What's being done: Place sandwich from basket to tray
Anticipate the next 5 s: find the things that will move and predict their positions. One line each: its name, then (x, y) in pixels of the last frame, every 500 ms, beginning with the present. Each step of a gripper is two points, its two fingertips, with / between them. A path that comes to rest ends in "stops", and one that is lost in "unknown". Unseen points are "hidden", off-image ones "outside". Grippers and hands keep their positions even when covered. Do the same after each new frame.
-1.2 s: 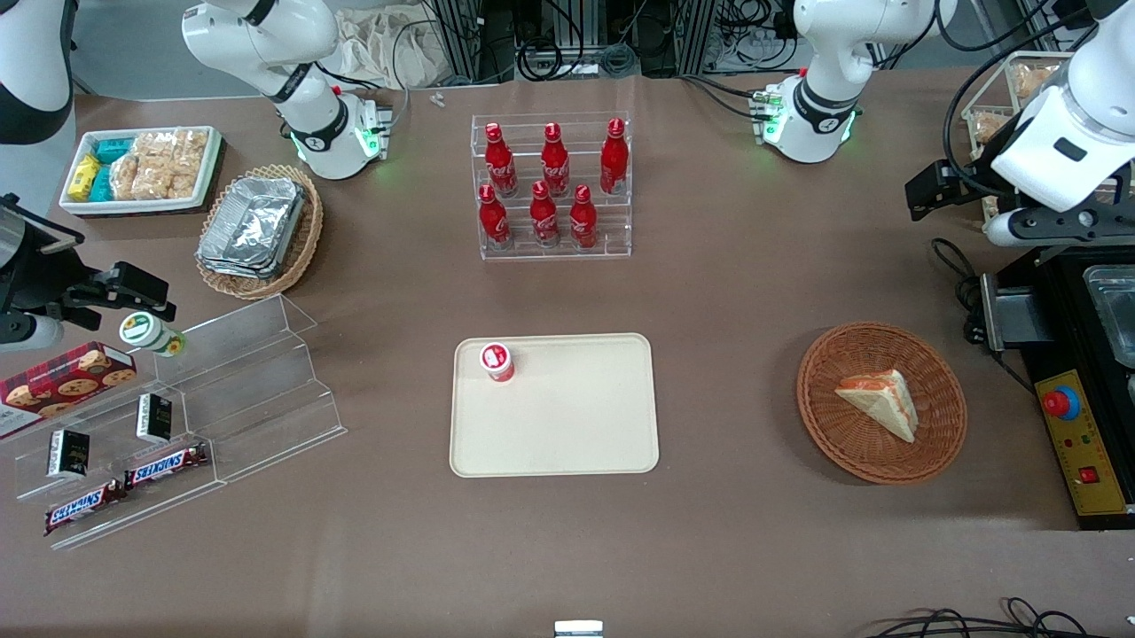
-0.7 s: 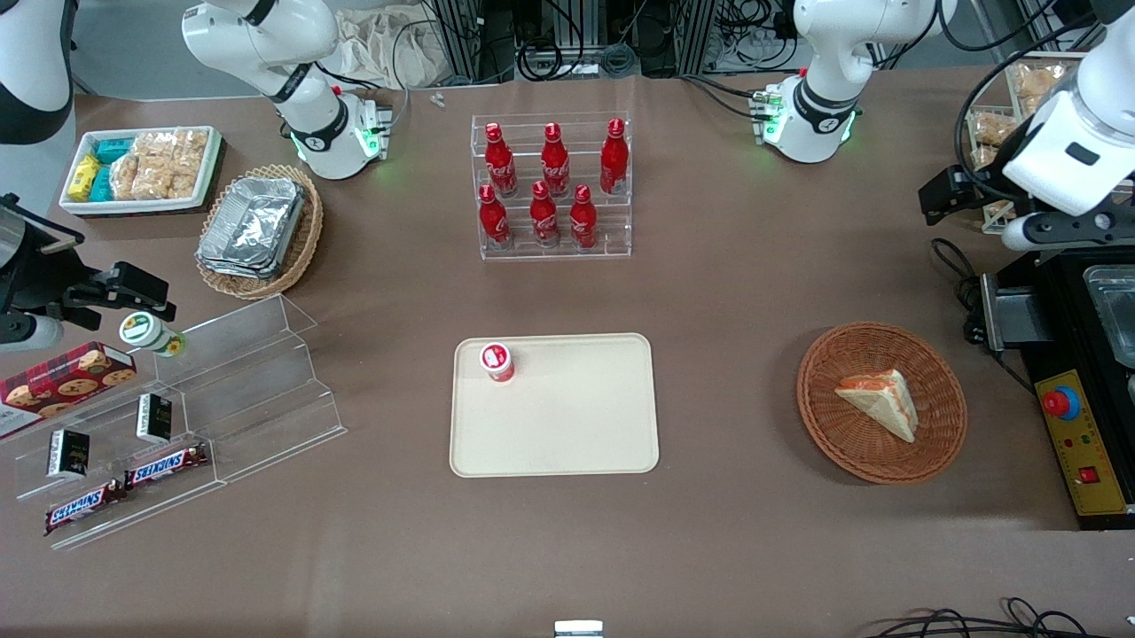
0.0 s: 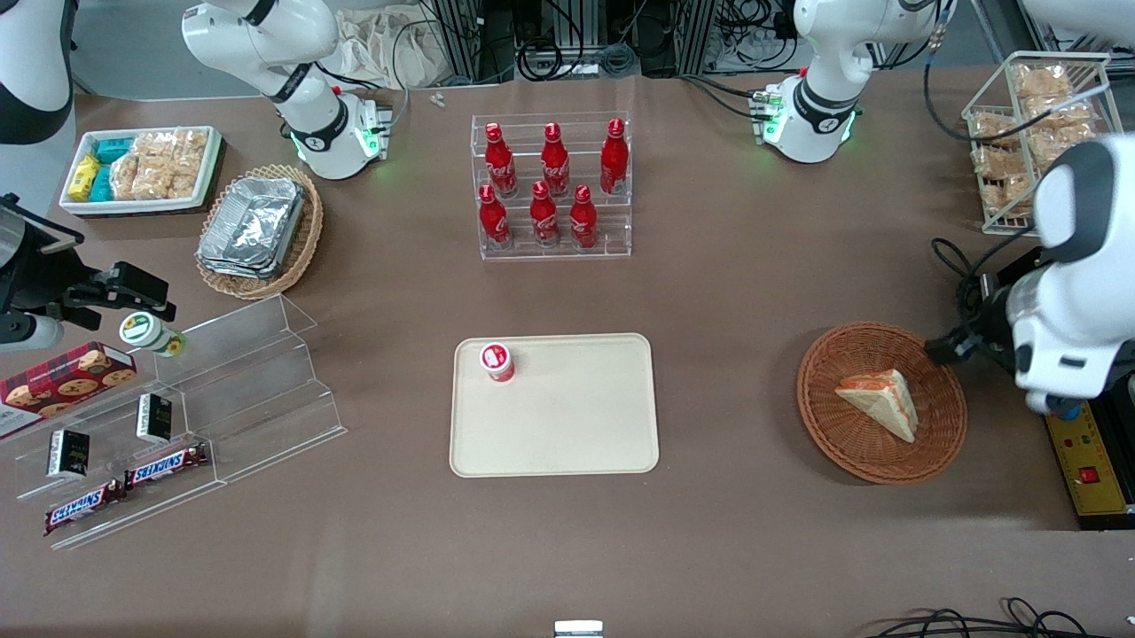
triangular sandwich: (883, 401) (883, 401) (883, 401) (888, 393) (865, 367) (726, 359) (629, 380) (621, 399) stops
gripper: (934, 352)/(987, 316) (893, 404)/(921, 360) (873, 411)/(896, 371) (884, 408)/(892, 391) (871, 357)/(880, 349) (710, 340)/(721, 337) (623, 366)/(634, 366) (618, 385)/(626, 385) (612, 397)/(647, 392) (593, 392)/(645, 378) (667, 364)/(729, 352)

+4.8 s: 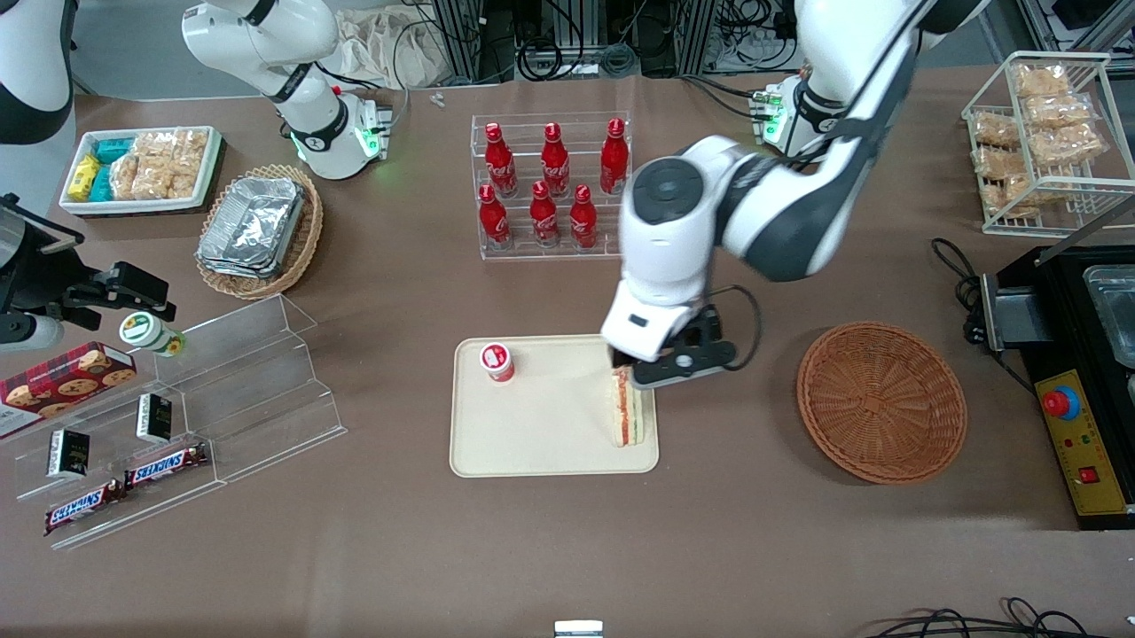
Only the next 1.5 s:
gripper: (633, 375)/(692, 359) (754, 324)/(821, 321) (949, 267)/(1021, 266) (928, 245)/(1003, 247)

